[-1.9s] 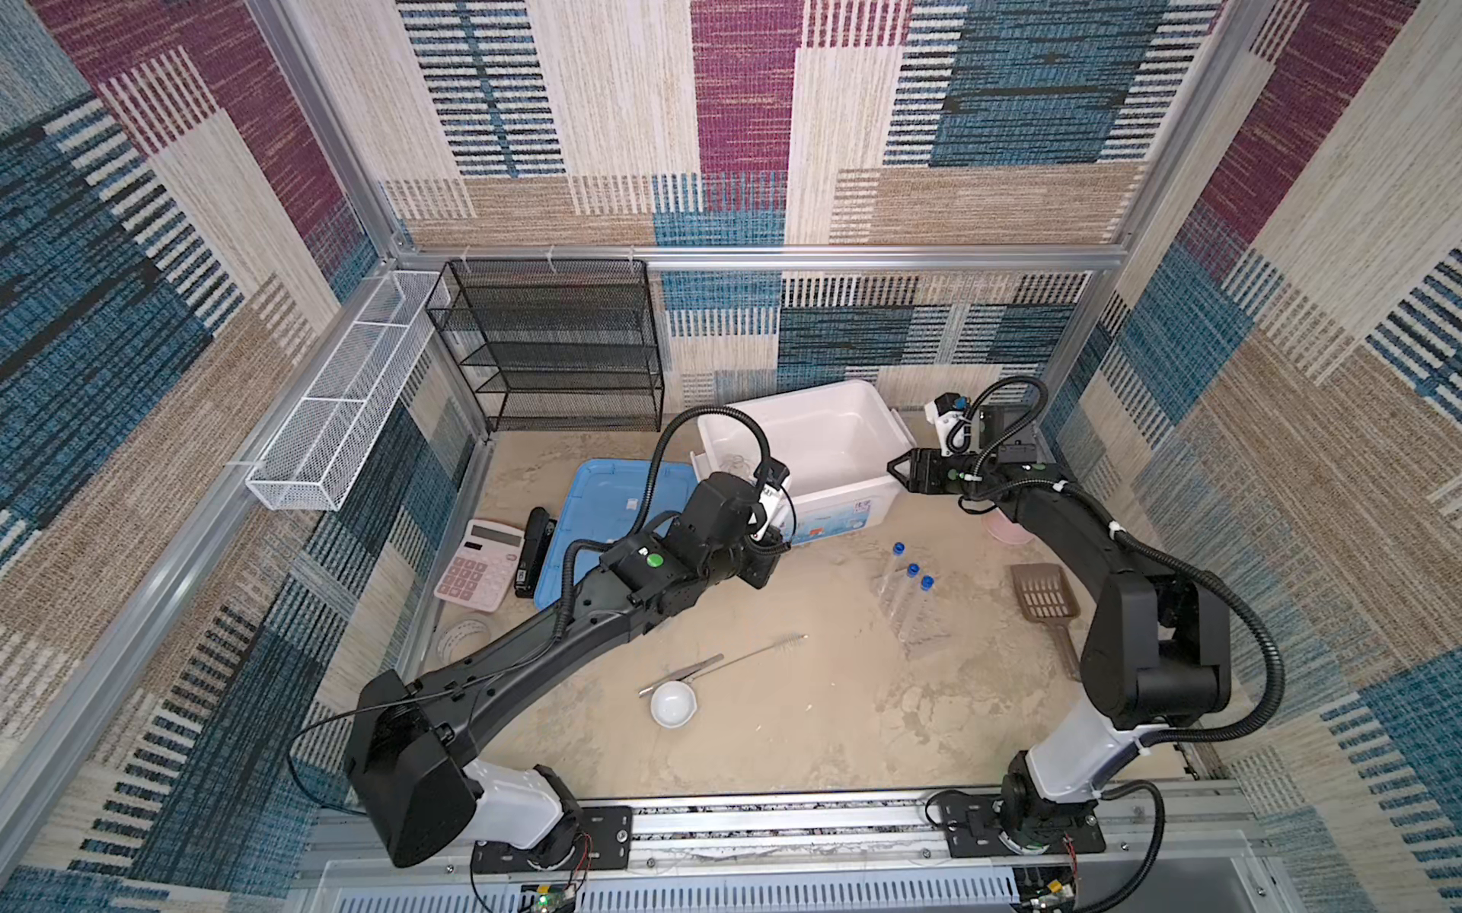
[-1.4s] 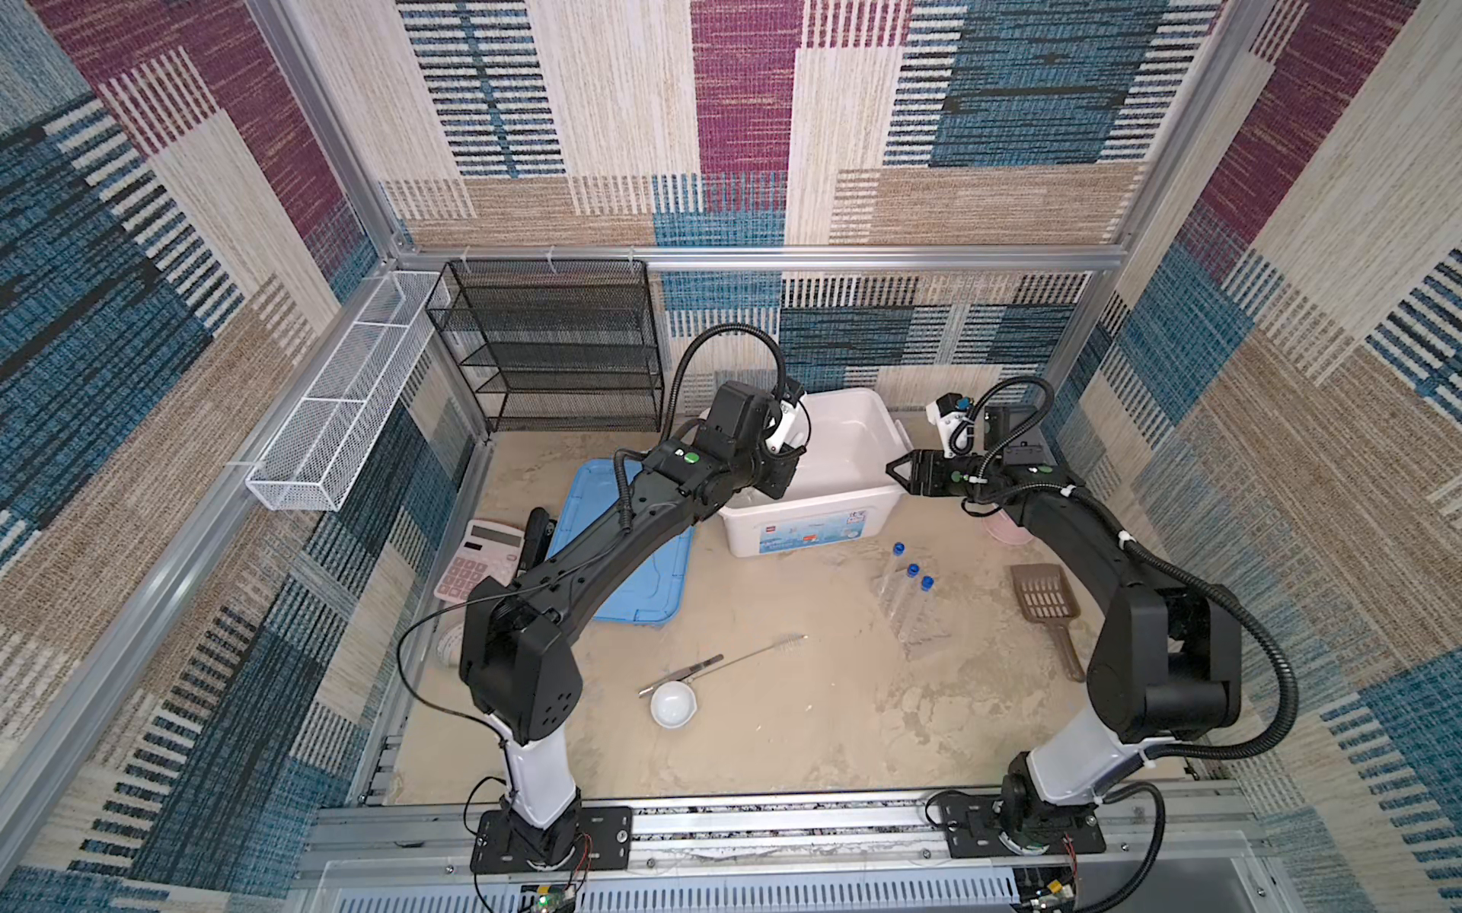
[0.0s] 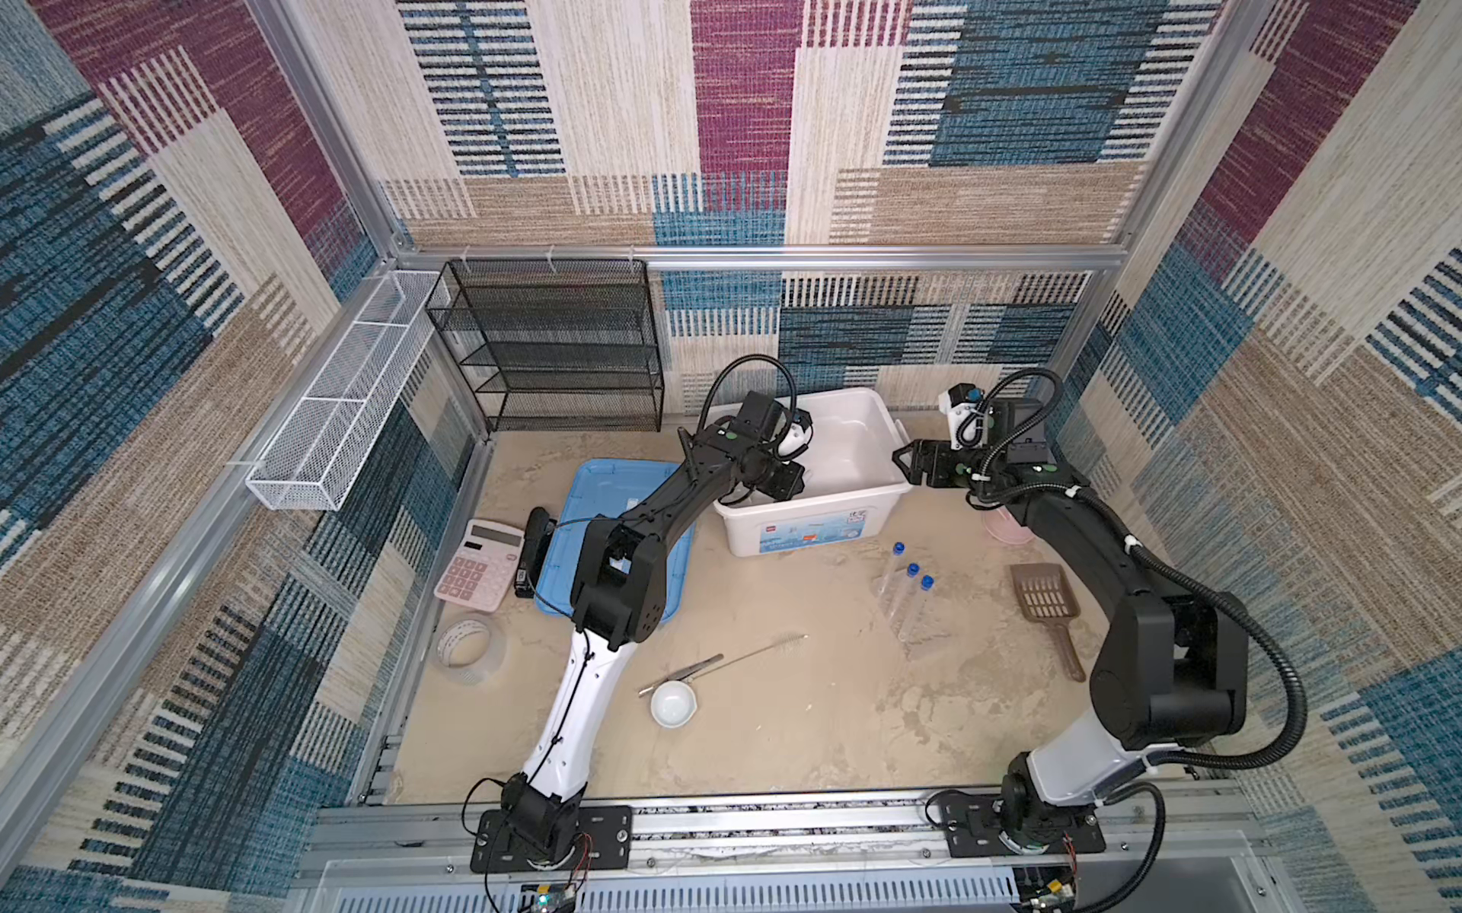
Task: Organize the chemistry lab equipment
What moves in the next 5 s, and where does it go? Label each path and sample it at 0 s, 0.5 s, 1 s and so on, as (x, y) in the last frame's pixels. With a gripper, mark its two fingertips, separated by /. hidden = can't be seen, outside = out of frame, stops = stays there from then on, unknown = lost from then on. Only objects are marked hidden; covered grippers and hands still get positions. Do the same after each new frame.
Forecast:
robot's left gripper: (797, 485)/(803, 488) (793, 497)/(799, 499) (790, 507)/(796, 510) (790, 512)/(796, 514) (790, 512)/(797, 514) (785, 511)/(801, 516) (786, 491)/(809, 498) (769, 464)/(808, 478) (710, 463)/(763, 477) (650, 486)/(703, 483) (624, 515)/(675, 501)
robot's right gripper: (894, 456)/(934, 457) (894, 455)/(934, 456) (894, 452)/(934, 452) (895, 452)/(935, 452) (895, 453)/(936, 453) (896, 453)/(939, 451) (902, 450)/(947, 444) (895, 459)/(936, 442) (828, 497)/(856, 458) (760, 581)/(773, 531) (738, 643)/(742, 602)

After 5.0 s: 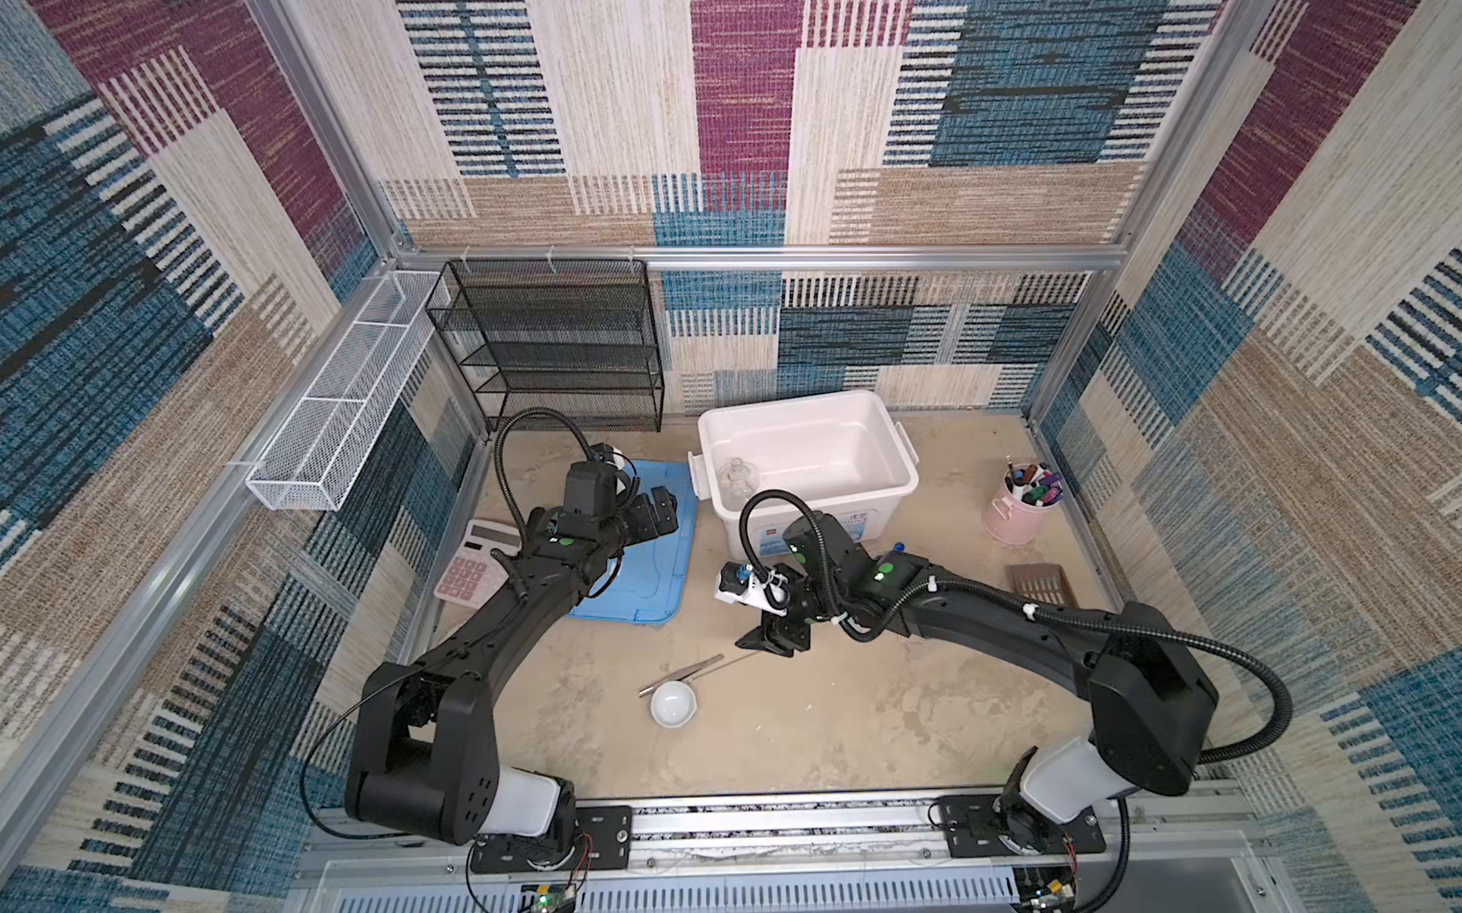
thin metal spatula: (742, 657) (742, 657) (742, 657) (742, 657) (748, 656) (759, 654) (768, 653) (770, 623) (783, 564) (795, 463) (826, 438)
robot's left gripper: (624, 515)/(675, 501) (626, 523)/(675, 507) (626, 527)/(675, 511) (625, 526)/(674, 510) (626, 528)/(675, 512) (626, 529)/(674, 511) (629, 531)/(676, 512) (630, 531)/(677, 513) (631, 537)/(678, 519) (633, 541)/(680, 524) (635, 545)/(683, 530)
robot's right gripper: (738, 643)/(742, 602) (736, 659)/(738, 628) (747, 671)/(749, 646) (758, 665)/(759, 649) (763, 658)/(763, 649) (772, 658)/(772, 656) (781, 658)/(781, 656) (772, 620)/(772, 618) (771, 555)/(771, 553) (802, 472)/(803, 471) (829, 437)/(831, 435)

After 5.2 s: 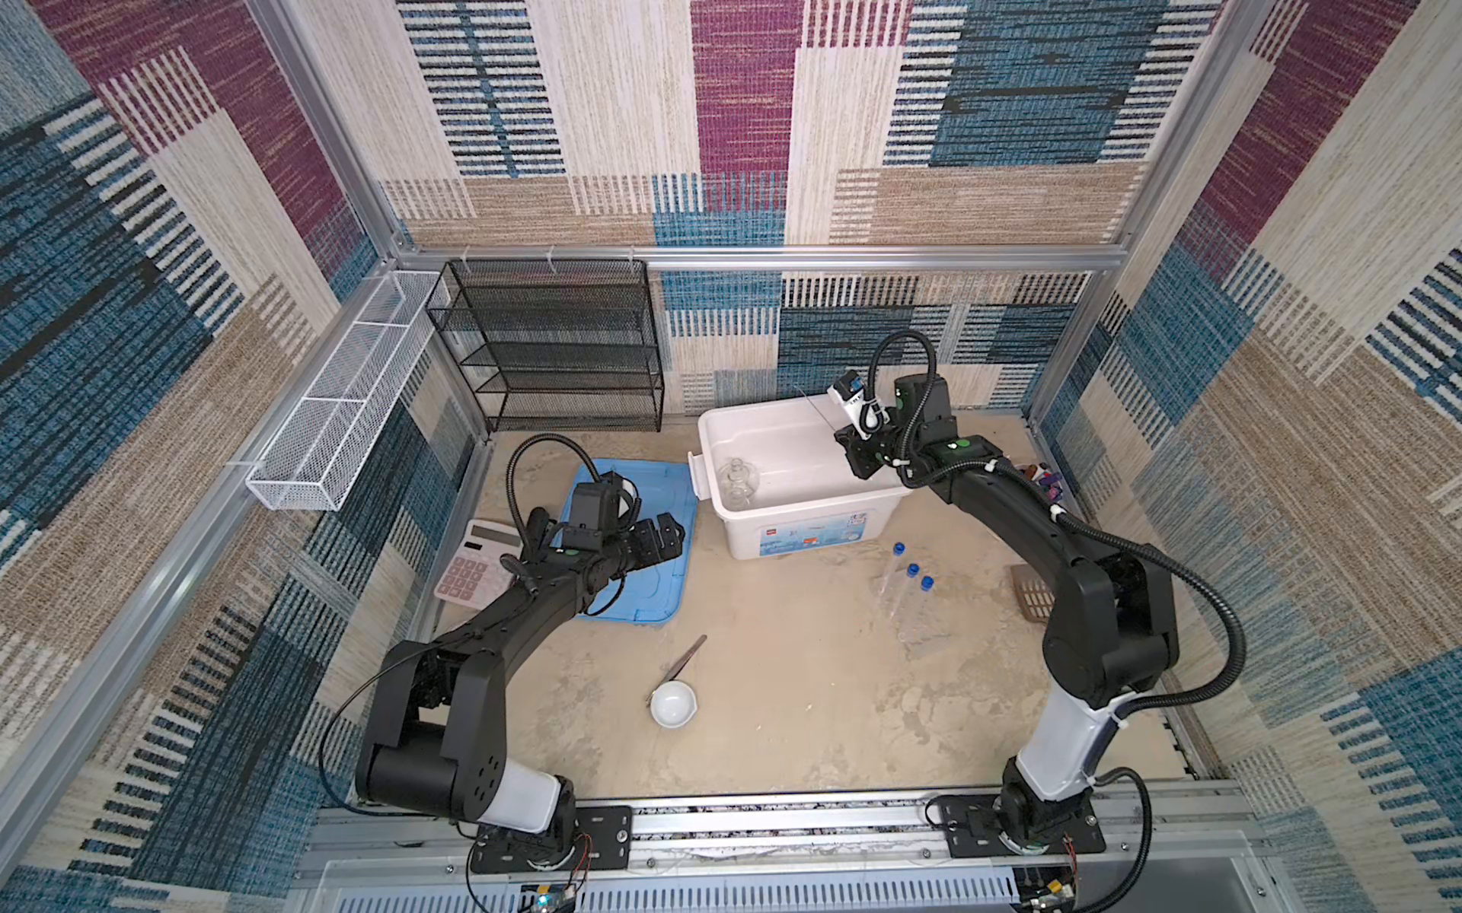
thin metal spatula: (834, 438) (827, 464) (821, 482) stops
metal tweezers: (679, 666) (679, 666) (679, 666) (679, 666) (679, 666) (679, 666) (679, 666) (679, 666) (680, 664) (683, 660) (708, 644)
robot's left gripper: (635, 547)/(683, 532) (637, 550)/(685, 535) (638, 551)/(686, 537) (647, 554)/(695, 546) (662, 589)/(703, 592) (672, 618)/(705, 627) (673, 644)/(699, 652) (675, 655)/(694, 661) (682, 658)/(691, 661) (685, 656)/(691, 658) (717, 629)/(721, 631)
robot's right gripper: (836, 436)/(839, 434) (841, 449)/(844, 447) (840, 469)/(843, 467) (831, 472)/(851, 459) (828, 446)/(861, 431) (833, 428)/(879, 415) (836, 429)/(882, 418) (842, 429)/(889, 418) (845, 432)/(891, 420) (852, 435)/(899, 424) (858, 439)/(905, 429)

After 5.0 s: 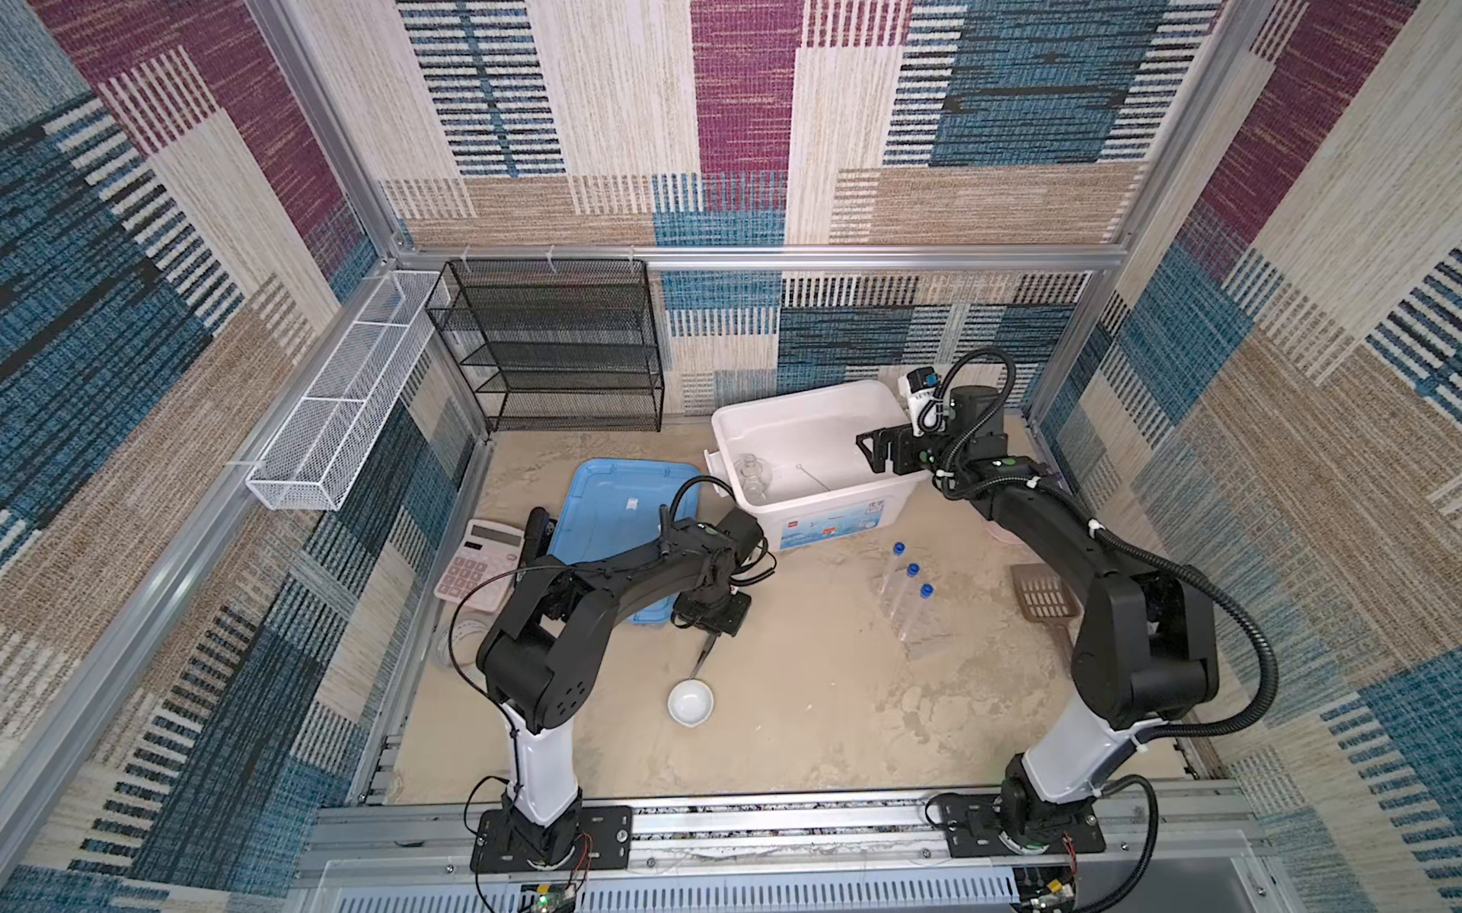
white plastic bin: (818, 463) (827, 459) (835, 456) (832, 459) (822, 463) (790, 471) stops
clear glass flask: (754, 475) (763, 475) (770, 474) (766, 473) (756, 475) hidden (715, 479) stops
thin metal spatula: (820, 482) (829, 476) (836, 472) (832, 475) (825, 479) (791, 485) (780, 486) stops
metal tweezers: (708, 644) (713, 634) (719, 619) (722, 589) (722, 559) (732, 525) (744, 485) (771, 457) (796, 458) (801, 465) (802, 480)
robot's left gripper: (717, 629)/(721, 631) (735, 609)/(740, 612) (731, 598)/(735, 600) (735, 560)/(740, 562) (732, 527)/(737, 528) (741, 490)/(746, 492) (750, 454)/(755, 456) (771, 424)/(775, 424) (798, 440)/(802, 439) (802, 457)/(806, 456) (799, 472)/(804, 470)
robot's right gripper: (858, 439)/(905, 429) (862, 437)/(910, 427) (907, 414)/(957, 411) (909, 424)/(942, 424) (900, 446)/(918, 446) (866, 456)/(879, 455) stops

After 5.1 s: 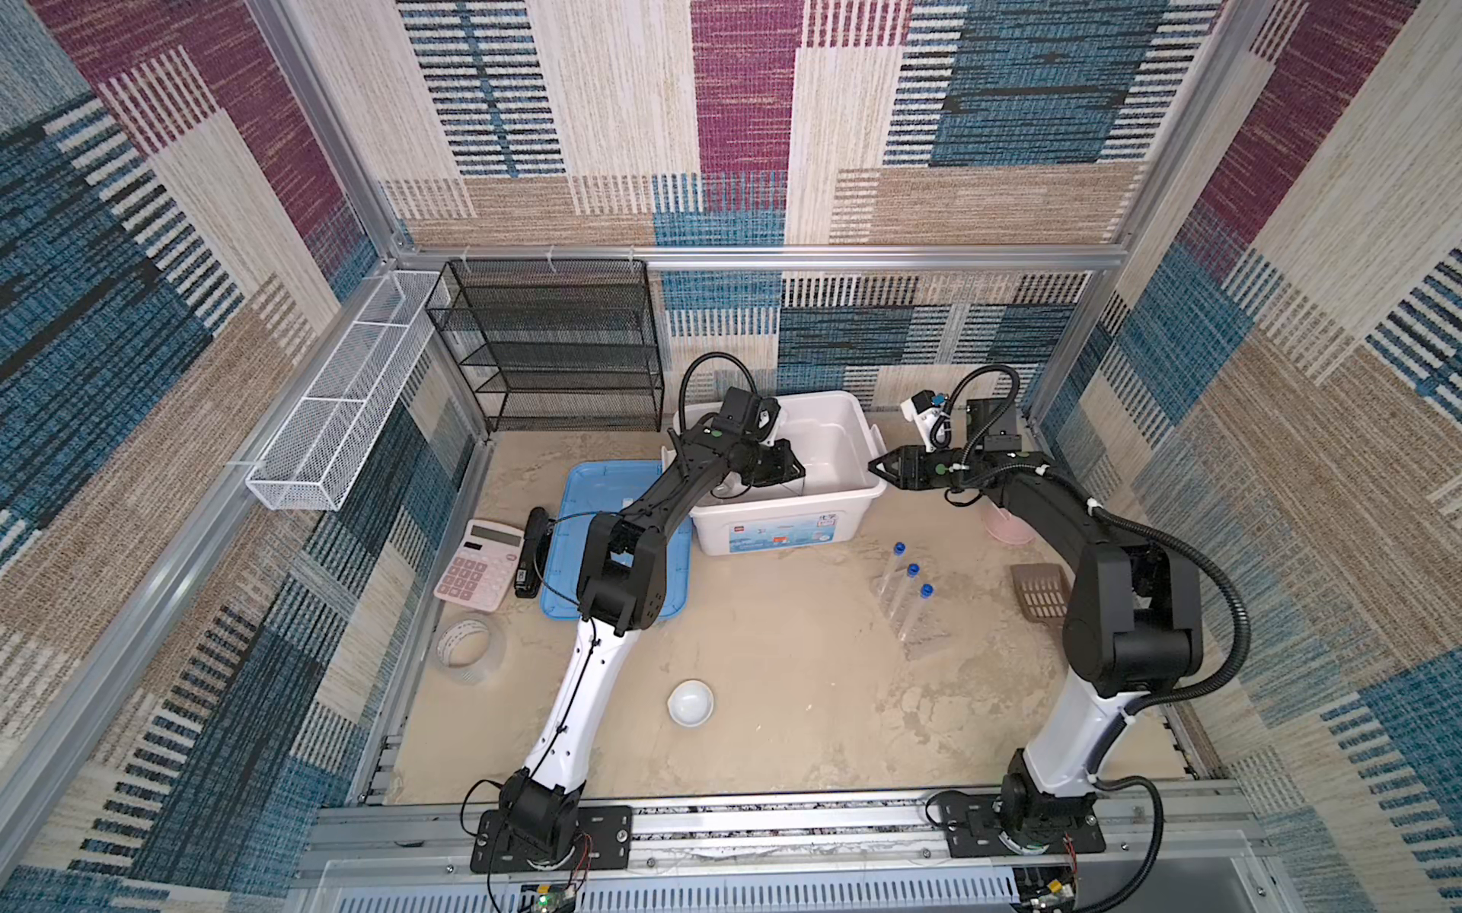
robot's left gripper: (798, 473)/(805, 471) (791, 477)/(805, 473) (782, 439)/(812, 434) (754, 425)/(805, 432) (657, 476)/(717, 485) (573, 515)/(634, 507) (537, 547)/(597, 528) (539, 559)/(598, 540) stops
robot's right gripper: (871, 466)/(883, 465) (871, 466)/(883, 465) (871, 462)/(891, 461) (873, 455)/(909, 452) (854, 449)/(895, 432) (730, 581)/(755, 530) (684, 709)/(689, 649) (683, 736)/(685, 678) stops

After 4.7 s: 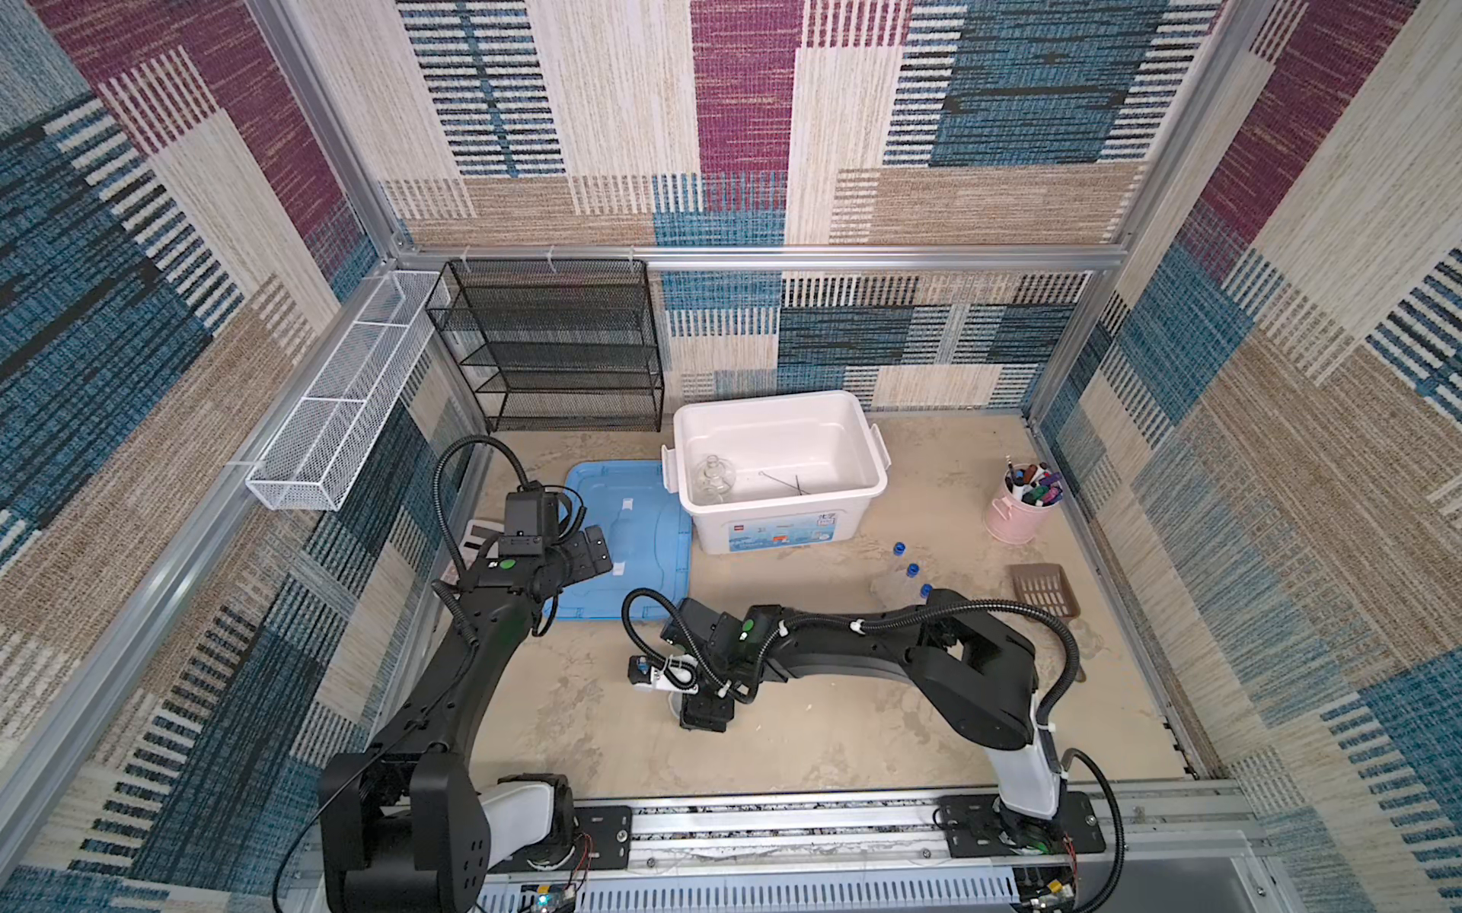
small white bowl: (692, 701) (695, 696) (700, 689) (711, 672) (718, 662) (720, 662) (722, 662) (722, 660) (726, 660) hidden hidden
robot's right gripper: (686, 727)/(689, 679) (685, 723)/(688, 680) (690, 710)/(694, 669) (694, 684)/(700, 647) (709, 689)/(716, 652) (707, 691)/(716, 644) (713, 686)/(722, 643) (711, 681)/(718, 642) (715, 680)/(722, 646) (715, 685)/(725, 641) (725, 685)/(737, 640)

